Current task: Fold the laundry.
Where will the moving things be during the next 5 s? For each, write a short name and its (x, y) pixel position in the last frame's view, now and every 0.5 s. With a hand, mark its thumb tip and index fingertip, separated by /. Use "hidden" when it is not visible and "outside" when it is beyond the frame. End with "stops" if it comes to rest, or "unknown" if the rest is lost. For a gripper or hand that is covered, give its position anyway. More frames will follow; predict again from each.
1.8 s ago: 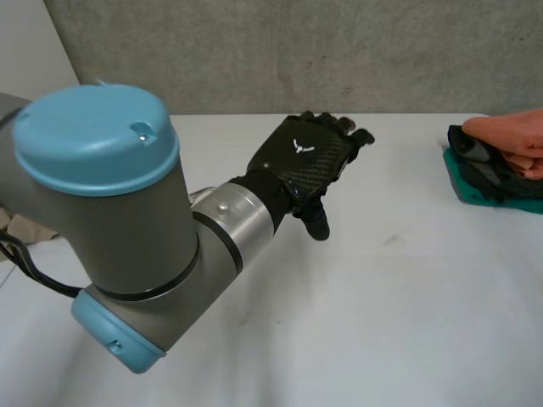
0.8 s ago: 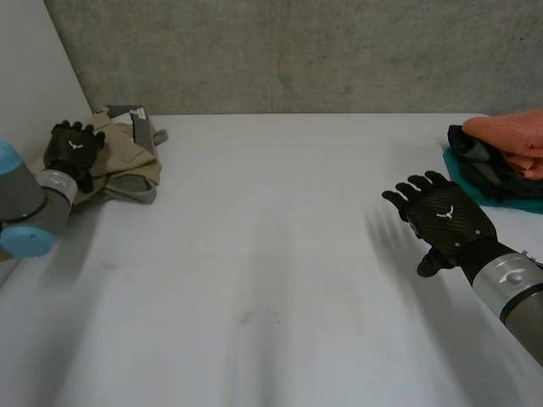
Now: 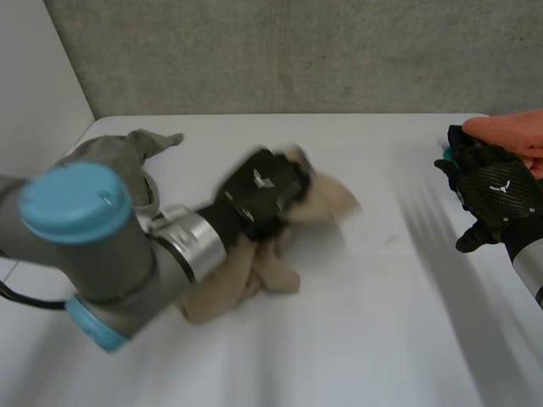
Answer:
tan shorts: (259, 240) (276, 255) (280, 256) (283, 244) (287, 156) (287, 81) (283, 221) (284, 222) (285, 223) (290, 230) (299, 242)
left robot hand: (278, 231)/(306, 180) (220, 286)/(245, 202) (195, 299)/(214, 229) (181, 239)/(199, 183) outside outside (211, 251)/(230, 211) (195, 283)/(216, 239) (182, 296)/(206, 246) (181, 300)/(208, 246) (192, 325)/(219, 274)
right robot hand: (460, 247)/(437, 163) (402, 278)/(373, 190) (375, 272)/(353, 213) (411, 209)/(388, 172) (429, 106)/(410, 80) (412, 62)/(402, 45) (386, 261)/(363, 228) (387, 266)/(365, 233) (393, 268)/(368, 234) (400, 274)/(373, 236) (403, 284)/(374, 246)

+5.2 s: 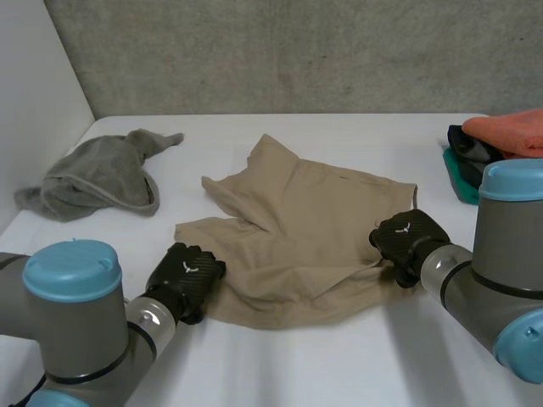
tan shorts: (299, 242) (301, 237) (299, 302) (318, 253) (310, 232) (310, 233) (305, 239) (305, 246) (309, 255) (306, 256) (299, 252)
left robot hand: (196, 320)/(222, 272) (191, 298)/(214, 251) (176, 399)/(198, 387) (238, 207)/(259, 166) (256, 163)/(270, 121) (243, 213)/(264, 138) (211, 207)/(227, 122) (213, 223)/(226, 138) (260, 269)/(271, 196) (274, 259)/(293, 183) (270, 221)/(303, 132)
right robot hand: (403, 282)/(374, 244) (403, 284)/(374, 246) (467, 382)/(411, 339) (422, 257)/(393, 222) (415, 210)/(399, 153) (424, 287)/(406, 246) (302, 263)/(296, 218) (264, 257)/(259, 205) (332, 272)/(312, 213) (352, 287)/(321, 221) (345, 300)/(304, 229)

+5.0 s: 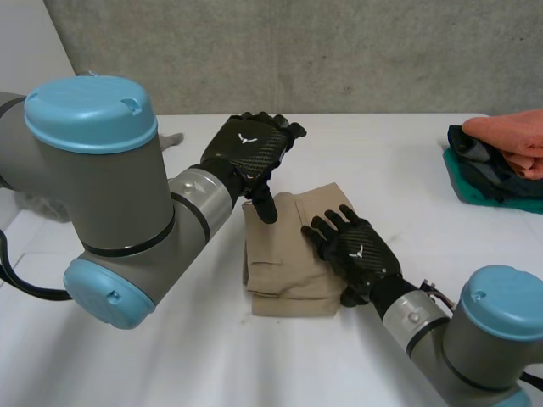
tan shorts: (299, 253) (304, 236) (456, 64) (504, 115) (504, 129) stops
gray towel: (100, 176) (100, 176) (100, 176) (100, 176) (100, 176) (100, 176) (100, 176) (101, 173) (168, 160) (225, 223) (214, 170)
left robot hand: (270, 220)/(303, 131) (270, 226)/(303, 140) (290, 205)/(327, 110) (303, 216)/(344, 120) (307, 211)/(347, 112) (314, 152)/(341, 32) (144, 156)/(161, 71) (104, 174)/(115, 134) (168, 96)/(181, 66) (206, 165)/(221, 123) (216, 89)/(234, 55)
right robot hand: (345, 302)/(304, 230) (338, 254)/(314, 215) (477, 66)/(479, 25) outside outside outside (409, 224)/(372, 141) (408, 282)/(369, 205) (441, 261)/(416, 180) (434, 266)/(415, 182) (261, 277)/(260, 203)

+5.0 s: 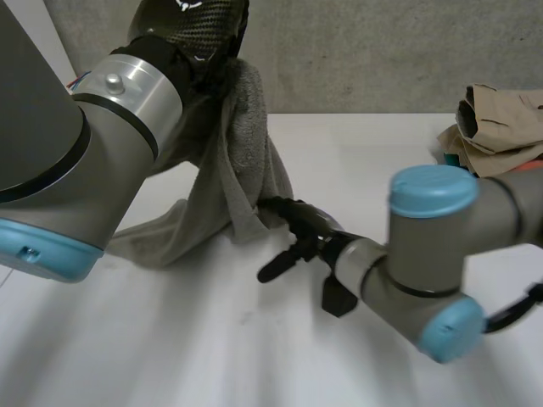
gray towel: (214, 170) (236, 151) (288, 242) (282, 228) (276, 214) (273, 209) (273, 209) (275, 207) (279, 198) (281, 187) (280, 185)
left robot hand: (216, 89)/(234, 55) (178, 64)/(197, 30) (170, 219)/(194, 180) (173, 230)/(197, 182) (176, 241)/(199, 185) (167, 253)/(189, 198) (150, 265)/(170, 218) (140, 262)/(159, 225) (128, 236)/(145, 204) (110, 215)/(126, 181) (119, 204)/(133, 173)
right robot hand: (261, 277)/(260, 203) (350, 163)/(342, 140) (401, 204)/(371, 168) (405, 227)/(378, 192) (409, 250)/(386, 215) (412, 259)/(390, 225) (414, 260)/(392, 227) (415, 261)/(394, 228) (426, 246)/(403, 212) (437, 221)/(412, 186) (425, 215)/(402, 181)

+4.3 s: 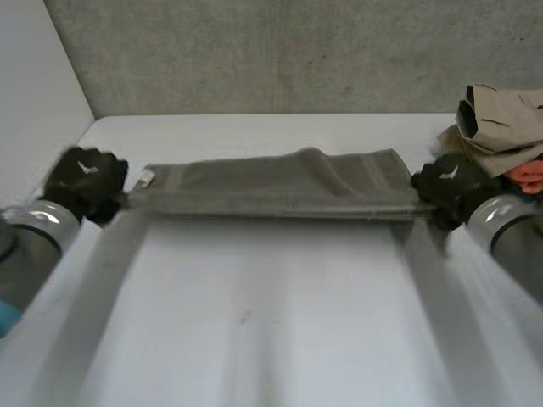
gray towel: (282, 188) (280, 186) (279, 183) (281, 184) (289, 193) (295, 219) (292, 250) (289, 239) (290, 237) (336, 244) (373, 251)
left robot hand: (106, 220)/(123, 185) (115, 208)/(130, 176) (124, 197)/(137, 168) (130, 193)/(141, 165) (120, 208)/(132, 178) (104, 259)/(124, 224) (111, 274)/(132, 236) (145, 219)/(158, 157) (151, 227)/(171, 153) (146, 229)/(167, 151) (149, 227)/(170, 146)
right robot hand: (441, 223)/(417, 187) (430, 218)/(406, 183) (419, 212)/(396, 179) (411, 216)/(393, 183) (423, 242)/(418, 212) (460, 263)/(440, 238) (454, 240)/(430, 215) (419, 192)/(401, 149) (436, 259)/(408, 198) outside outside

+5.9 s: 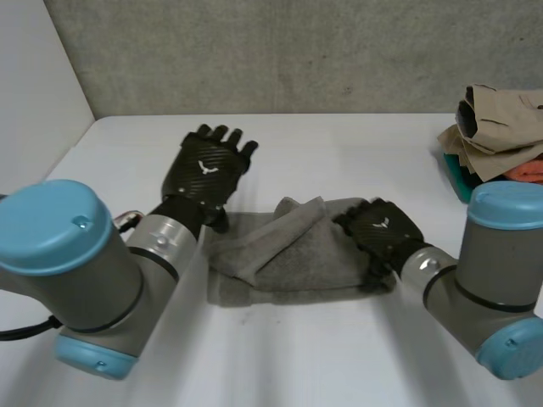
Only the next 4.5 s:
gray towel: (299, 252) (299, 252) (295, 248) (287, 257) (274, 262) (275, 263) (274, 264) (272, 265) (359, 143) (445, 21)
left robot hand: (222, 229)/(254, 144) (287, 248)/(315, 176) (214, 239)/(224, 181) (196, 259)/(210, 174) (231, 249)/(243, 165) (249, 279)/(260, 198) (242, 277)/(257, 195) (242, 231)/(266, 143) (252, 212)/(278, 118) (263, 192)/(291, 93)
right robot hand: (368, 287)/(335, 220) (386, 297)/(360, 246) (393, 284)/(367, 246) (322, 237)/(294, 203) (278, 262)/(258, 204) (332, 268)/(303, 199) (329, 291)/(293, 227) (305, 316)/(261, 250) (384, 167)/(351, 125) (462, 17)/(441, 0)

